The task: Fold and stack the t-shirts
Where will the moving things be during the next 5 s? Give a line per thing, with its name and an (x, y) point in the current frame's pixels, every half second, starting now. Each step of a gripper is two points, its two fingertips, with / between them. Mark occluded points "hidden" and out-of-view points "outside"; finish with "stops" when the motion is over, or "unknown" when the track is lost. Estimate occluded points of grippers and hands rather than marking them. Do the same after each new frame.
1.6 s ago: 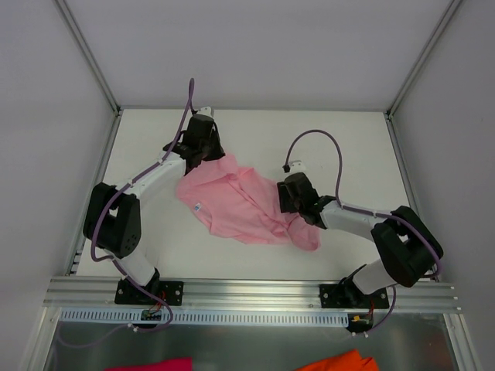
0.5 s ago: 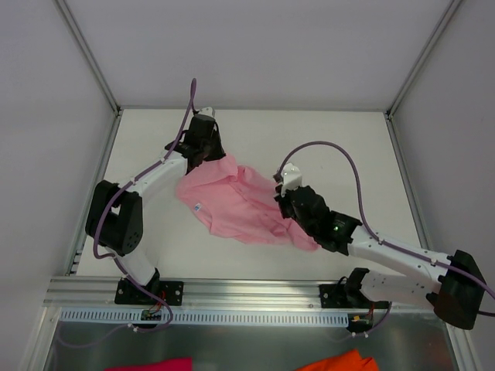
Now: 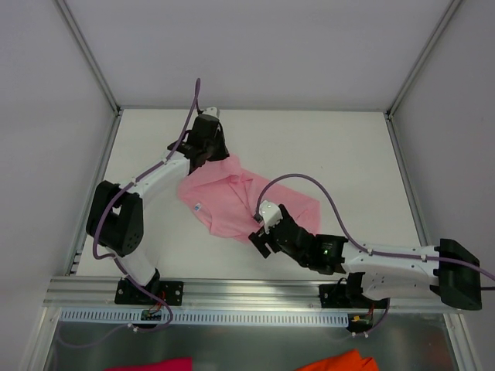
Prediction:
pink t-shirt: (247, 203) (247, 203) (247, 203) (247, 203) (247, 203) (247, 203) (247, 203) (245, 203) (259, 179) (274, 159) (293, 155)
robot's left gripper: (227, 152)/(228, 152) (227, 152)/(228, 152) (228, 152)/(229, 152) (228, 152)/(229, 152) (228, 152)/(229, 152) (228, 152)/(228, 152) (228, 152)/(228, 152) (228, 152)/(228, 152) (227, 109)/(228, 109) (185, 86)/(186, 86) (181, 112)/(182, 112)
robot's right gripper: (254, 238)/(271, 220) (276, 215)/(295, 211) (284, 219)/(300, 220) (275, 219)/(290, 221) (273, 219)/(286, 222) (272, 219)/(284, 222) (277, 223)/(277, 223) (269, 207)/(269, 207) (305, 132)/(305, 132) (378, 103)/(378, 103) (425, 132)/(425, 132)

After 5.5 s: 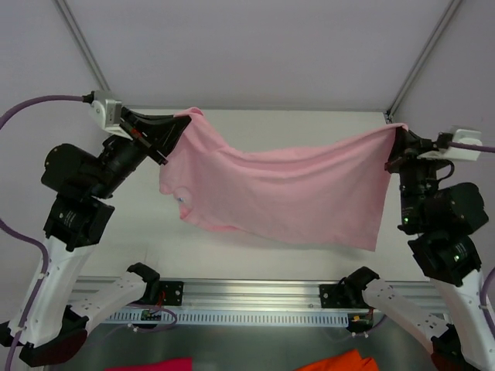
pink t-shirt: (282, 189) (271, 178) (294, 132) (327, 162) (300, 204) (282, 195) (265, 187) stops
robot's left gripper: (190, 114)/(190, 114) (232, 85)/(233, 85) (238, 70)/(239, 70) (233, 124)/(234, 125) (237, 88)/(238, 88) (235, 106)/(236, 106) (221, 104)/(246, 111) (238, 133)/(262, 143) (229, 157)/(253, 163) (221, 170)/(245, 174) (219, 171)/(244, 175)
robot's right gripper: (400, 125)/(400, 125) (346, 97)/(346, 97) (377, 80)/(377, 80) (447, 134)/(447, 134) (407, 115)/(407, 115) (334, 121)/(334, 121) (318, 122)/(343, 120) (326, 133)/(326, 133) (316, 178)/(316, 178) (316, 189)/(316, 189) (306, 207)/(306, 207)

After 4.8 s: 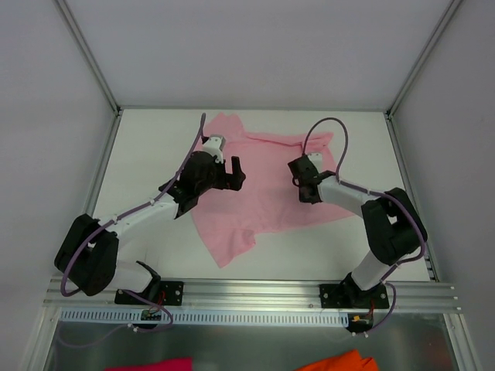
robot's left gripper: (221, 171)/(245, 175) (217, 169)/(242, 173) (217, 171)/(241, 175) (246, 137)/(269, 140) (232, 140)/(251, 137) (232, 143)/(232, 143) (211, 138)/(212, 138) (208, 140)/(209, 139) (218, 127)/(218, 127) (218, 140)/(219, 139) (234, 155)/(235, 155)
robot's right gripper: (311, 198)/(311, 198) (305, 216)/(305, 216) (300, 224)/(300, 224) (299, 171)/(299, 171) (326, 170)/(326, 170) (333, 172)/(333, 172) (328, 173)/(328, 173) (318, 164)/(318, 164) (306, 142)/(306, 142) (308, 144)/(308, 144) (303, 146)/(303, 146)

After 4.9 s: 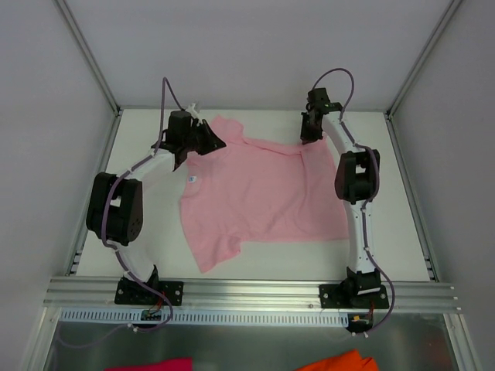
pink t-shirt: (258, 192) (258, 192) (259, 197) (261, 205) (261, 210) (261, 211) (261, 212) (260, 212) (262, 214) stops
robot's left gripper: (226, 145)/(226, 144) (246, 189)/(246, 189) (248, 213)/(248, 213) (250, 230)/(251, 230) (251, 231)/(251, 231) (252, 233)/(253, 233) (253, 234)/(254, 234) (254, 235)/(254, 235) (258, 241)/(259, 241) (252, 219)/(267, 223) (237, 171)/(238, 171)
robot's right gripper: (304, 143)/(304, 143) (305, 144)/(305, 144) (318, 138)/(318, 138) (314, 131)/(314, 131) (312, 141)/(320, 141) (318, 148)/(324, 148) (323, 151)/(323, 151) (317, 120)/(325, 120) (315, 130)/(315, 130) (317, 161)/(317, 161) (310, 187)/(310, 187)

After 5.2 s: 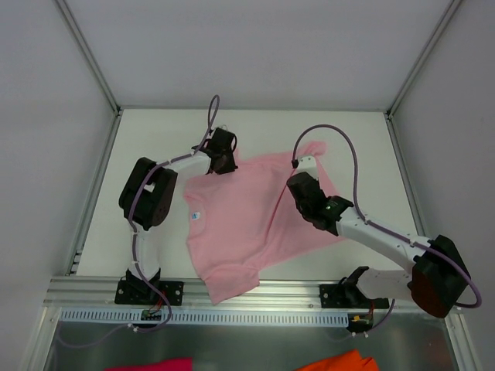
pink t-shirt: (264, 216) (260, 215) (258, 213) (258, 213) (258, 213) (257, 213) (255, 209) (251, 202) (248, 196) stops
robot's left gripper: (233, 170)/(233, 170) (215, 157)/(216, 157) (205, 147)/(205, 147) (198, 145)/(199, 145) (232, 143)/(232, 143) (232, 164)/(232, 164) (221, 157)/(221, 157) (212, 149)/(221, 144) (220, 143)/(240, 140) (213, 170)/(235, 171) (201, 163)/(224, 165)
robot's right gripper: (305, 192)/(305, 192) (309, 191)/(309, 191) (309, 193)/(309, 193) (307, 194)/(307, 194) (306, 197)/(306, 197) (306, 195)/(306, 195) (312, 191)/(312, 191) (309, 194)/(309, 194) (302, 186)/(302, 186) (303, 192)/(303, 192) (302, 205)/(302, 205)

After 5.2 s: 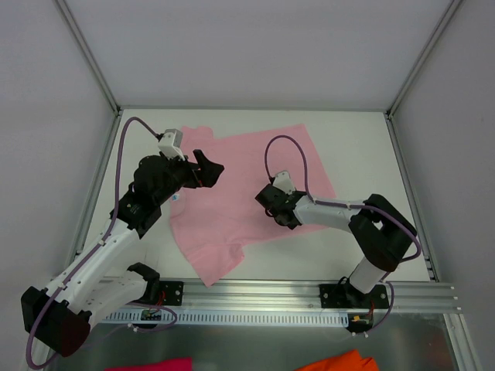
robot's left gripper: (199, 164)/(223, 166) (196, 164)/(220, 165) (198, 167)/(222, 166) (222, 152)/(245, 149) (233, 157)/(234, 157) (234, 153)/(235, 152) (239, 144)/(240, 144) (224, 140)/(247, 138) (196, 193)/(213, 190) (192, 237)/(207, 234) (175, 256)/(194, 250)
robot's right gripper: (299, 211)/(299, 211) (296, 222)/(296, 222) (287, 234)/(287, 234) (290, 193)/(290, 193) (302, 193)/(302, 193) (311, 194)/(311, 194) (308, 196)/(308, 196) (303, 201)/(303, 201) (316, 209)/(316, 209) stops

